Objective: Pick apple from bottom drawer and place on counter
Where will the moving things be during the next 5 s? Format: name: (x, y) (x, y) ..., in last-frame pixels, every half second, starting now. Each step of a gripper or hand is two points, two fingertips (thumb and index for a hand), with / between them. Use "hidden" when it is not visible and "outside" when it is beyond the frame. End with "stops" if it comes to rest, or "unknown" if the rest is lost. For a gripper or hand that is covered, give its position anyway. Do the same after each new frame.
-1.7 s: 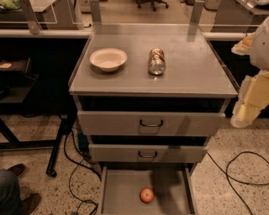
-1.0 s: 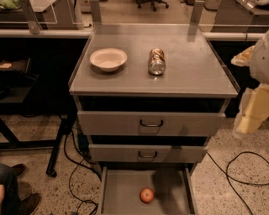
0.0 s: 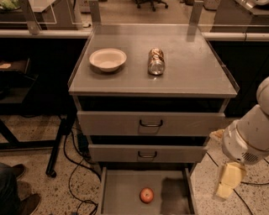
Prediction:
robot gripper: (219, 198)/(210, 135) (216, 201)/(207, 139) (205, 205)/(199, 148) (195, 209)/(190, 157) (193, 212)/(188, 161) (186, 213)/(180, 169) (182, 213)/(177, 174) (178, 213)/(177, 175) (178, 213)/(177, 177) (178, 213)/(176, 178) (174, 213)/(173, 180)
human hand: outside (22, 188)/(3, 193) outside outside (16, 187)/(0, 192) (19, 187)/(2, 191) (11, 192)/(0, 197) outside outside (3, 191)/(0, 197) outside

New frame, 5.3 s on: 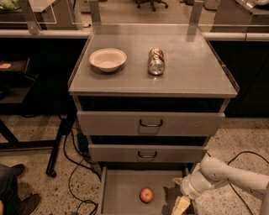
robot gripper: (174, 213)/(173, 180) (171, 213)/(171, 180) (166, 212)/(169, 178) (165, 213)/(168, 180) (161, 213)/(163, 181) (155, 211)/(158, 180) (150, 206)/(152, 177) (150, 211)/(152, 181) (149, 212)/(152, 182) stops
human hand: (0, 202)/(0, 205) (9, 195)/(0, 199) outside (6, 197)/(0, 201) (12, 192)/(0, 197) (11, 190)/(0, 195) (5, 191)/(0, 196) (11, 189)/(0, 194) (16, 187)/(2, 193) (20, 187)/(6, 192) (21, 188)/(7, 192)

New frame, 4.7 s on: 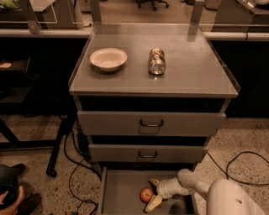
red apple: (147, 195) (147, 195) (147, 195) (146, 195) (146, 196) (146, 195) (147, 193) (149, 189) (152, 189) (154, 191) (159, 188)
robot gripper: (147, 210)/(150, 181) (147, 210)/(150, 181) (147, 211)/(150, 182) (146, 209)/(149, 184) (144, 205)/(148, 188) (144, 204)/(148, 188) (145, 201)/(149, 185) (146, 198)/(152, 181) (149, 198)/(155, 181) (150, 201)/(157, 184) (154, 198)/(161, 181)
human hand: (21, 187)/(7, 192) (21, 188)/(7, 192) (21, 190)/(7, 192) (20, 192)/(6, 193) (20, 194)/(7, 195) outside outside outside outside outside outside

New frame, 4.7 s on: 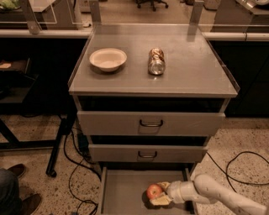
red apple: (155, 192) (161, 187) (166, 182) (172, 175) (176, 166) (181, 160) (189, 160) (188, 156) (190, 150) (194, 141) (198, 137)
robot gripper: (151, 202)/(157, 184) (156, 196)/(164, 179) (161, 191)/(170, 174) (166, 184)/(176, 167) (169, 175)/(180, 158) (174, 168)/(186, 152) (181, 168)/(194, 152) (180, 164)/(193, 148) (182, 158)/(196, 141) (185, 150)/(200, 132) (189, 146)/(205, 128)

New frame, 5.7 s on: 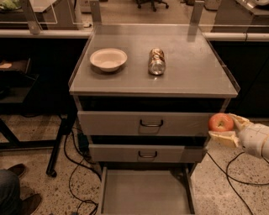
red apple: (221, 124) (228, 112) (236, 100) (239, 86) (234, 68) (231, 57) (232, 59) (222, 59) (212, 63) (206, 66) (206, 66)
robot gripper: (209, 134)/(228, 115) (216, 122)/(236, 103) (223, 110)/(245, 91) (225, 96)/(248, 77) (221, 79)/(243, 60) (218, 68)/(240, 49) (220, 70)/(242, 50) (211, 70)/(231, 51) (203, 73)/(220, 54) (198, 77)/(212, 57) (198, 77)/(212, 58)

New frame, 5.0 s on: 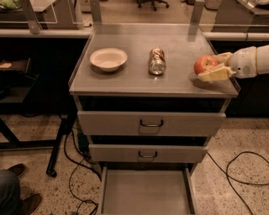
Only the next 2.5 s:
red apple: (206, 66) (204, 66) (202, 66) (197, 70) stops
robot gripper: (198, 77)/(212, 58) (197, 76)/(210, 58) (196, 75)/(208, 58) (192, 79)/(203, 62) stops

